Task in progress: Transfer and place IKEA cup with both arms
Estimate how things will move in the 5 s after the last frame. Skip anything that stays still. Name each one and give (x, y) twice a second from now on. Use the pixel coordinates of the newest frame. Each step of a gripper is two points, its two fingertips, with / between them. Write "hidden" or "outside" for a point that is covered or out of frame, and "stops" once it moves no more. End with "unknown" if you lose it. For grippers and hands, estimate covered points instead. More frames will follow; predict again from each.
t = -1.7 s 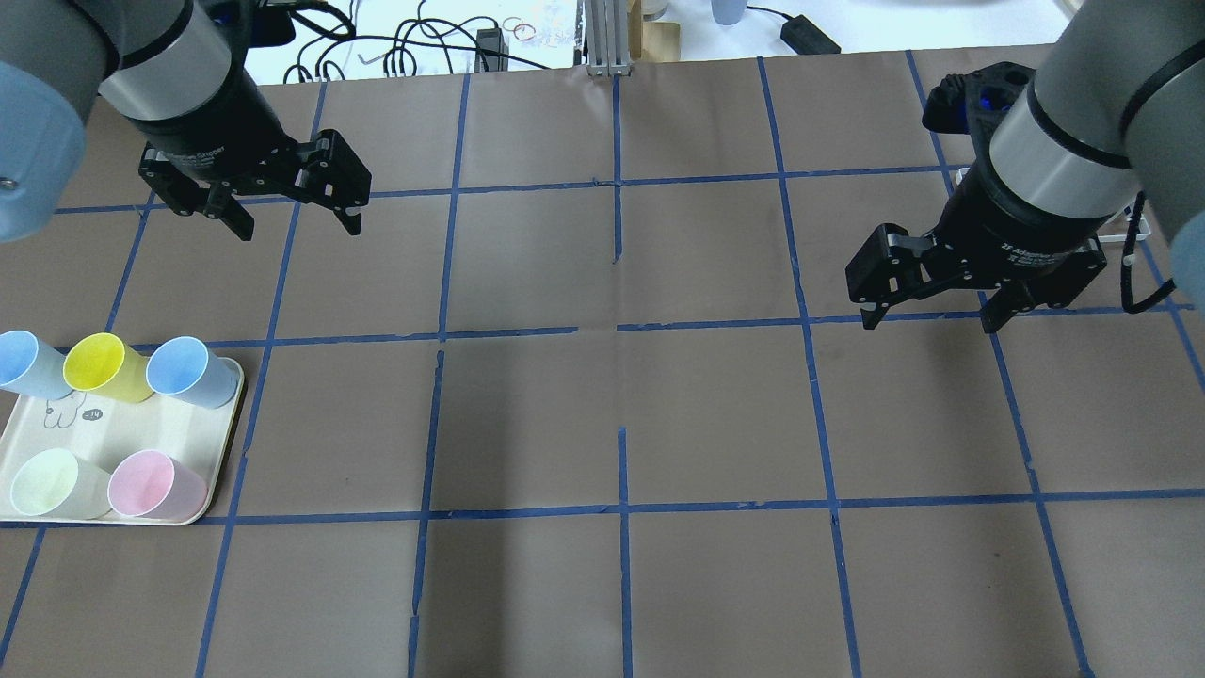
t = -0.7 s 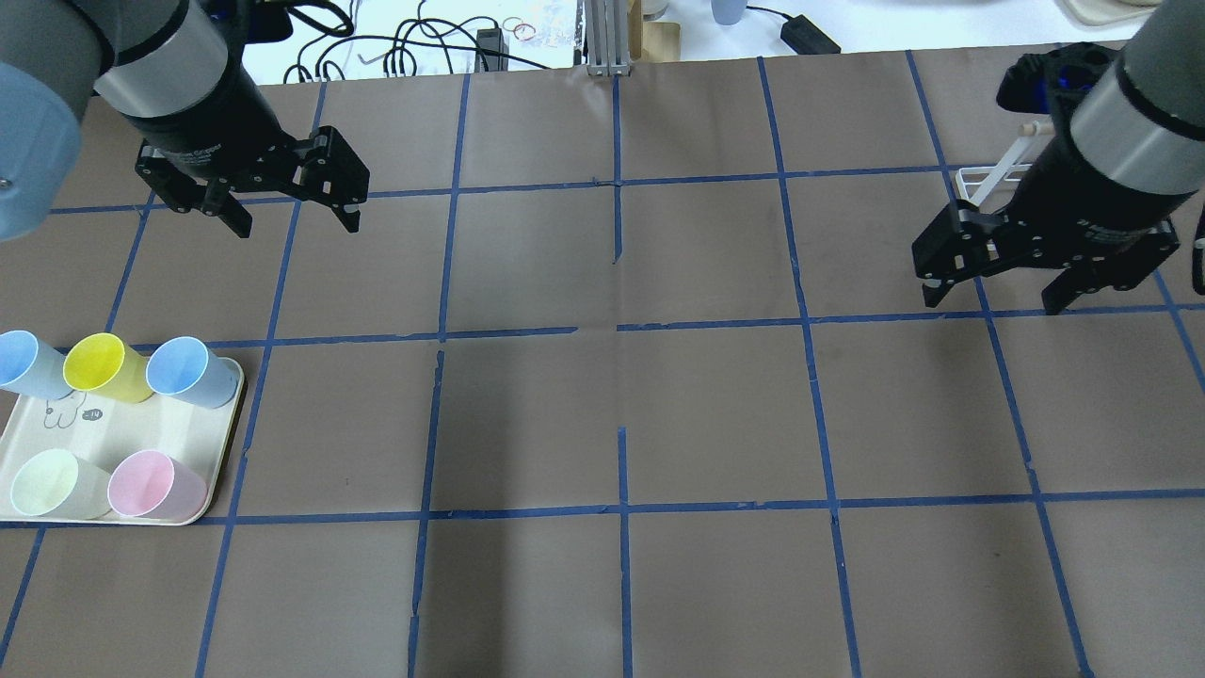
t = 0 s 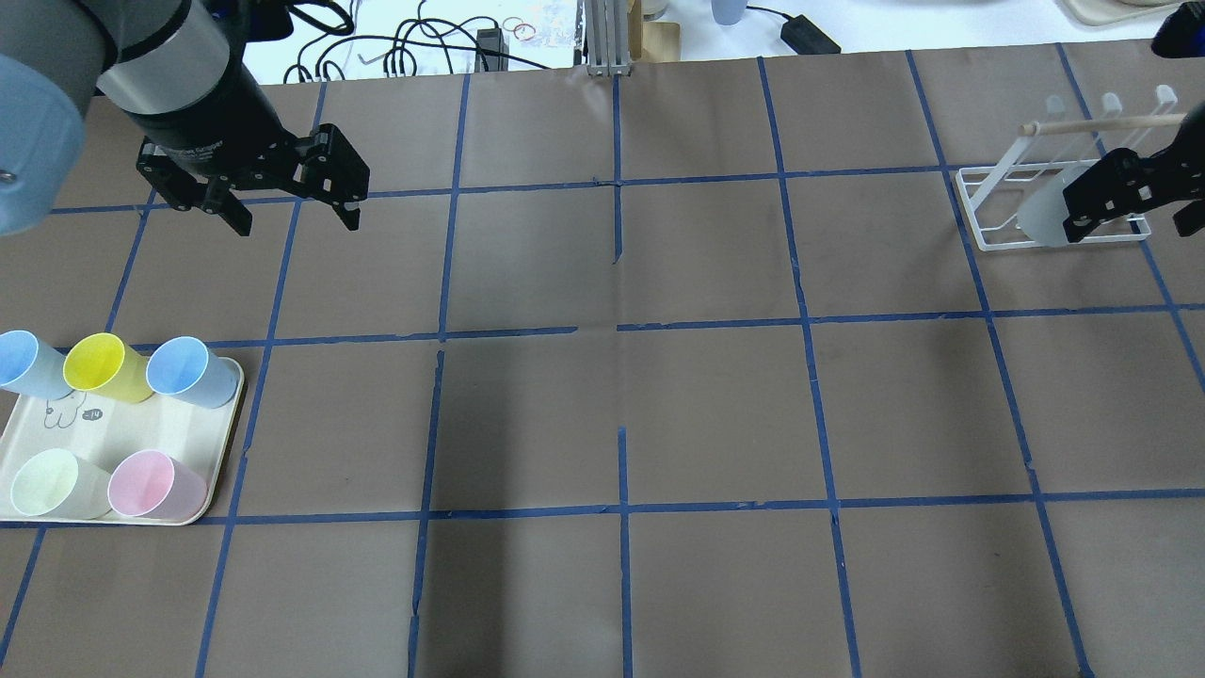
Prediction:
pale grey plastic cup: (1058, 209) (1058, 209) (1058, 209) (1058, 209) (1058, 209) (1058, 209) (1058, 209) (1058, 209) (1059, 207) (1086, 191) (1095, 180)
robot's right gripper: (1072, 234)/(1175, 229) (1071, 204)/(1161, 190) (1084, 190)/(1165, 174) (1073, 181)/(1147, 162) (1055, 189)/(1126, 171) (1045, 195)/(1114, 178) (1043, 195)/(1108, 179) (1044, 194)/(1103, 179) (1050, 191)/(1097, 179) (1070, 175)/(1121, 162) (1115, 148)/(1173, 131)

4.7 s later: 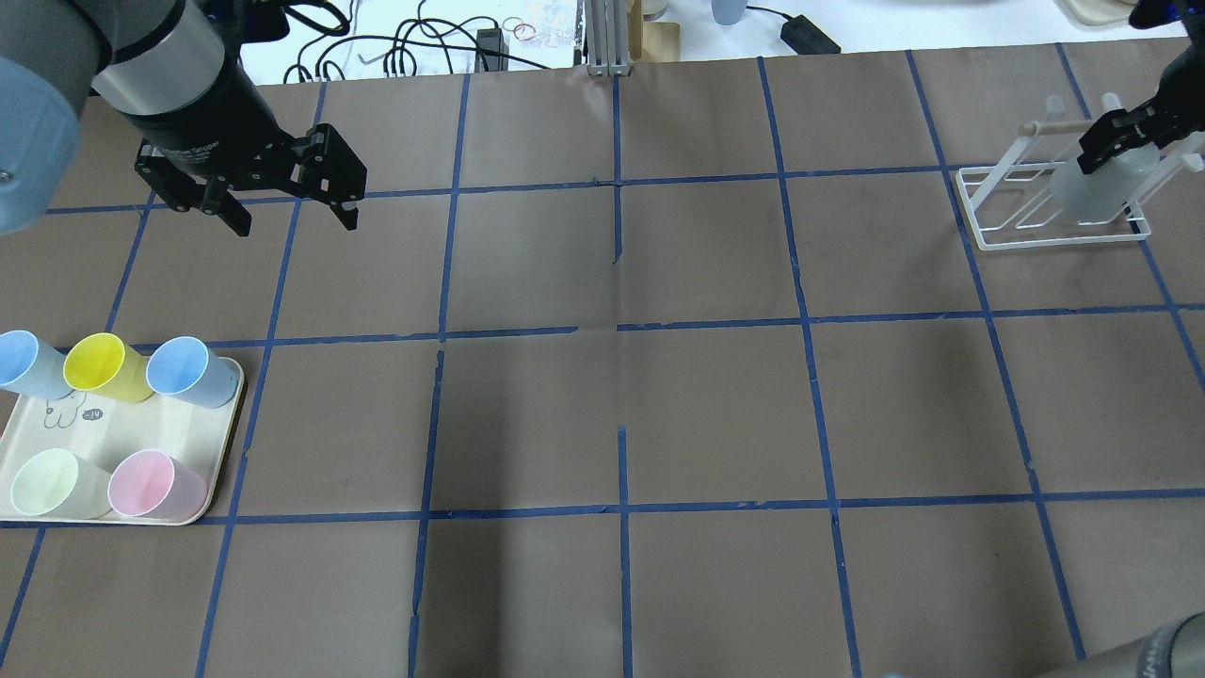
pale grey plastic cup: (1101, 183) (1090, 178) (1025, 185) (830, 218) (680, 228) (573, 170) (547, 149) (543, 151) stops
robot's left gripper: (253, 229)/(350, 224) (253, 228)/(350, 222) (253, 236)/(350, 230) (286, 255)/(371, 239) (299, 268)/(352, 220) (354, 266)/(363, 192) (445, 270)/(450, 192) (463, 261)/(463, 181) (486, 252)/(481, 168) (502, 248)/(496, 170) (510, 226)/(503, 164)
robot's right gripper: (1088, 164)/(1141, 149) (1126, 144)/(1187, 126) (1012, 156)/(1076, 149) (799, 195)/(862, 202) (636, 179)/(692, 210) (574, 118)/(609, 183) (565, 100)/(580, 179) (566, 106)/(575, 186) (563, 112)/(570, 193) stops

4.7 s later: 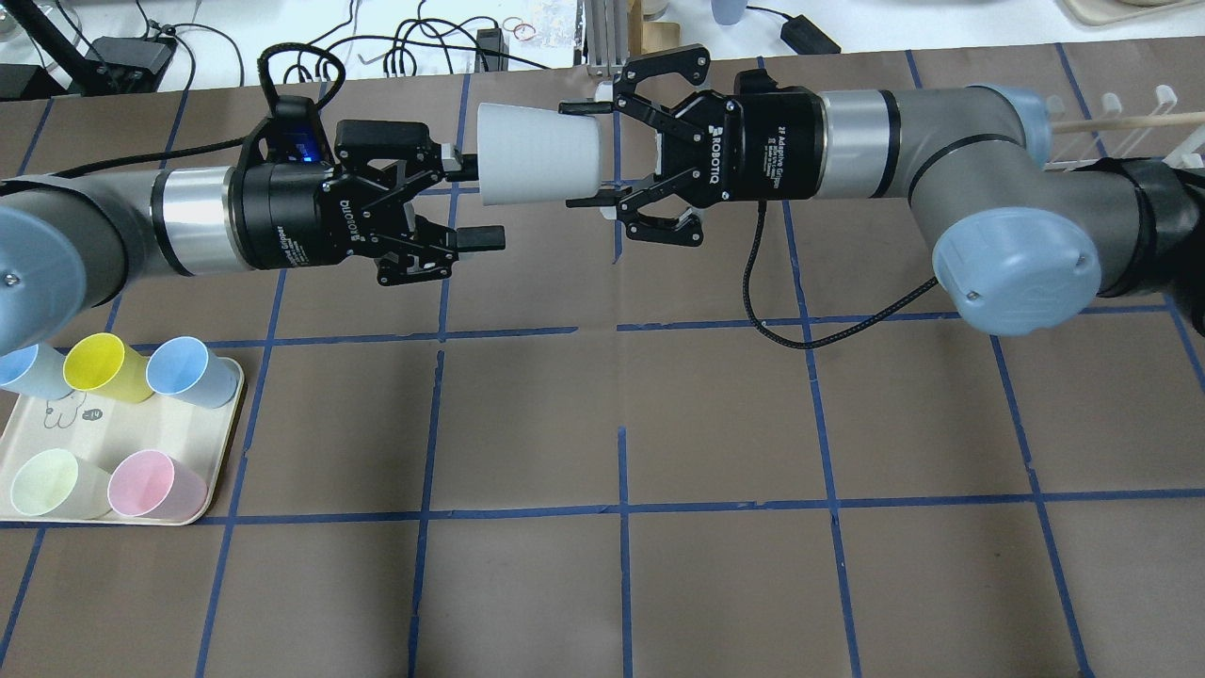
pale grey plastic cup: (539, 154) (535, 156) (533, 156) (534, 154) (533, 161) (511, 206) (402, 292) (212, 365) (59, 390) hidden hidden
robot's left gripper: (506, 238)/(499, 167) (513, 221)/(507, 166) (521, 208)/(518, 177) (520, 193)/(520, 189) (517, 188)/(516, 184) (480, 248)/(480, 245) (353, 339)/(355, 338) (187, 366)/(190, 366) (4, 384)/(7, 384) outside outside
robot's right gripper: (561, 112)/(566, 193) (560, 114)/(565, 195) (558, 115)/(564, 196) (558, 116)/(564, 197) (580, 86)/(587, 203) (709, 38)/(706, 151) (785, 112)/(817, 203) (828, 197)/(899, 261) (843, 258)/(943, 277) (859, 257)/(964, 264) (851, 271)/(957, 279)

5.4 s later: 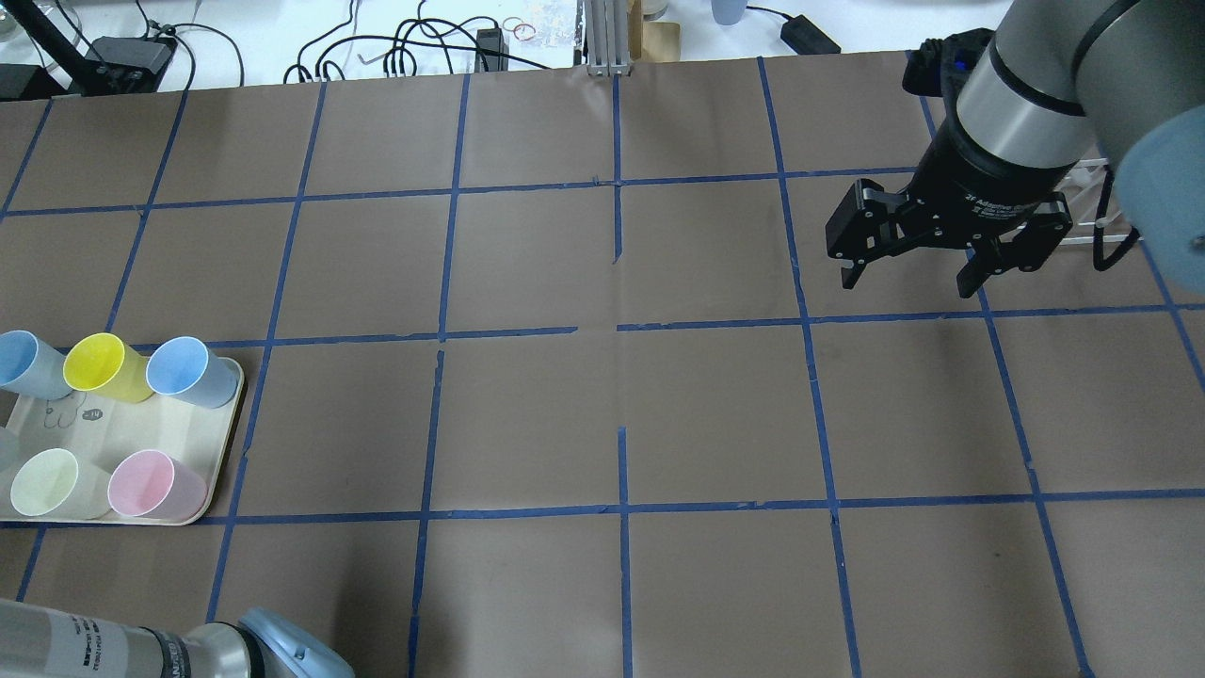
robot's left gripper: outside outside outside outside outside outside outside outside outside/(9, 279) (178, 222)/(267, 215) (265, 244)/(363, 238)

